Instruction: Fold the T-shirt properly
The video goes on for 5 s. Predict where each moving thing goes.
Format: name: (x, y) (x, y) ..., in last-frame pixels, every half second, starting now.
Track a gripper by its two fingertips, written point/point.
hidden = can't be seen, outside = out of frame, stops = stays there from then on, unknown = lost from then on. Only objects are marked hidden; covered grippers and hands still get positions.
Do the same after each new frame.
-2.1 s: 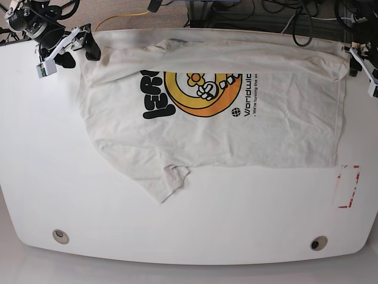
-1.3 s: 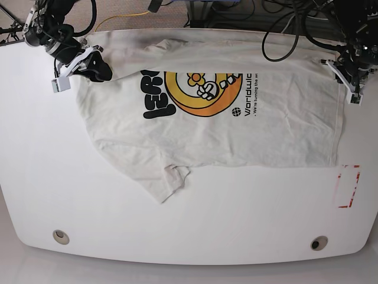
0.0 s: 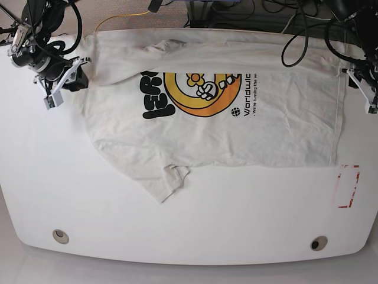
robot's left gripper: (371, 92)/(356, 88) outside/(364, 120) outside/(367, 129) outside/(374, 125) outside/(375, 134) (375, 157)/(356, 162) (350, 158)/(332, 165) (337, 161)/(319, 166) (319, 166)/(318, 166) (319, 176)/(318, 176) (330, 165)/(329, 165)
robot's right gripper: (85, 90)/(79, 92) (81, 130)/(62, 134) (91, 158)/(74, 161) (110, 163)/(93, 164) (131, 165)/(115, 167) (122, 163)/(121, 163) (122, 163)/(121, 163) (122, 163)/(121, 163) (117, 161)/(117, 161) (107, 162)/(107, 162) (90, 154)/(89, 154)

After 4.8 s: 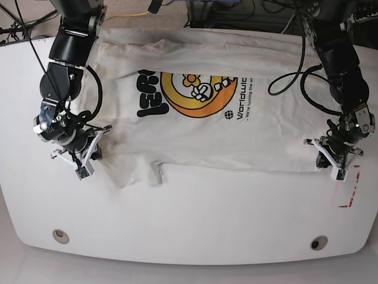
white printed T-shirt: (207, 102) (208, 93) (207, 80) (206, 73) (206, 72) (206, 72) (206, 72) (206, 71) (207, 70) stops
robot's left gripper: (321, 169)/(320, 169) (336, 154)/(335, 154) (339, 123)/(338, 123) (335, 100)/(334, 100) (340, 95)/(335, 94) (347, 100)/(332, 95) (347, 101)/(333, 96) (347, 101)/(333, 96) (347, 101)/(332, 96) (341, 94)/(327, 89) (342, 95)/(328, 89)
robot's right gripper: (99, 158)/(99, 158) (83, 143)/(83, 143) (83, 110)/(83, 111) (89, 83)/(89, 83) (90, 87)/(67, 91) (112, 116)/(91, 122) (124, 122)/(104, 127) (120, 123)/(120, 123) (105, 110)/(104, 111) (102, 72)/(101, 72) (103, 55)/(102, 55)

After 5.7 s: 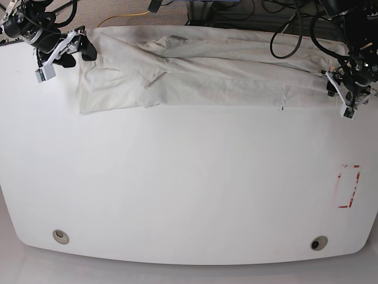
white printed T-shirt: (208, 69) (208, 70) (208, 73) (208, 73) (208, 73) (207, 73) (197, 74) (184, 77) (176, 79) stops
robot's left gripper: (346, 103)/(332, 98) (353, 110)/(336, 105) (358, 99)/(337, 96) (350, 82)/(330, 81) (344, 80)/(329, 78) (338, 79)/(336, 79) (297, 86)/(296, 85) (245, 95)/(243, 93) (218, 95)/(217, 93) (215, 101)/(210, 95) (192, 103)/(182, 87)
robot's right gripper: (92, 61)/(74, 66) (131, 58)/(118, 62) (130, 69)/(120, 72) (130, 70)/(120, 72) (130, 70)/(120, 72) (130, 70)/(119, 72) (129, 71)/(119, 73) (129, 72)/(119, 74) stops

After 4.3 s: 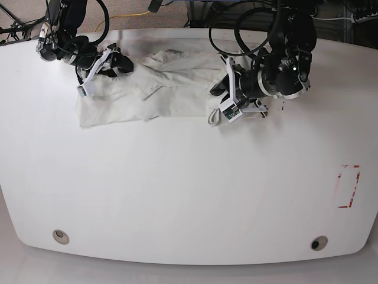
robot's left gripper: (214, 99)/(212, 97) (199, 100)/(189, 86) (249, 118)/(240, 110) (262, 109)/(260, 108) (226, 87)/(225, 85) (198, 90)/(197, 88) (232, 103)/(231, 101) (266, 101)/(265, 99) (275, 120)/(273, 118) (265, 82)/(263, 80) (276, 86)/(274, 85)
robot's right gripper: (129, 72)/(119, 74) (129, 73)/(119, 76) (128, 75)/(118, 77) (128, 75)/(118, 77) (128, 75)/(118, 77) (128, 75)/(118, 77) (128, 75)/(118, 78) (127, 77)/(117, 80) (122, 85)/(112, 87) (99, 98)/(84, 100) (80, 106)/(65, 103)

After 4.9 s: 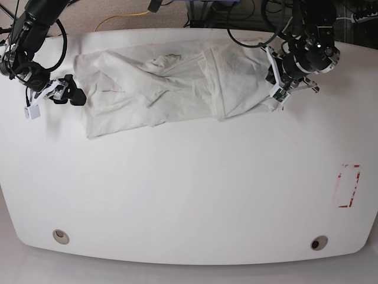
white printed T-shirt: (177, 85) (178, 84) (179, 84) (180, 84) (180, 83) (180, 82) (179, 81) (177, 80) (172, 89) (164, 93) (163, 91)
robot's left gripper: (270, 84)/(269, 82) (295, 89)/(293, 88) (292, 88)/(290, 87) (290, 82)/(288, 81) (289, 95)/(287, 94) (288, 97)/(286, 97) (279, 92)/(277, 91) (261, 89)/(260, 88) (249, 110)/(247, 110) (225, 128)/(224, 128) (225, 132)/(224, 132)
robot's right gripper: (82, 108)/(66, 107) (82, 103)/(68, 100) (91, 102)/(77, 99) (108, 101)/(94, 99) (115, 96)/(104, 96) (113, 91)/(109, 91) (112, 90)/(110, 90) (110, 91)/(108, 91) (107, 100)/(105, 100) (109, 90)/(106, 90) (106, 82)/(104, 82)

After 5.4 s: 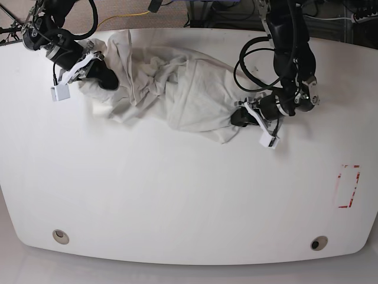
white printed T-shirt: (167, 90) (173, 89) (179, 88) (186, 89) (195, 91) (203, 94) (206, 96) (209, 97) stops
robot's left gripper: (237, 124)/(236, 124) (249, 109)/(248, 108) (247, 105)/(245, 104) (235, 105)/(233, 104) (233, 99)/(231, 98) (232, 99)/(231, 98) (244, 103)/(235, 97) (291, 118)/(281, 113) (319, 114)/(309, 110) (332, 112)/(322, 109) (335, 112)/(325, 109)
robot's right gripper: (113, 89)/(111, 89) (128, 95)/(126, 96) (138, 94)/(136, 95) (173, 88)/(172, 90) (193, 100)/(191, 101) (212, 101)/(204, 107) (219, 101)/(197, 117) (221, 83)/(202, 103) (236, 76)/(218, 94) (255, 55)/(242, 80) (203, 73)/(186, 97)

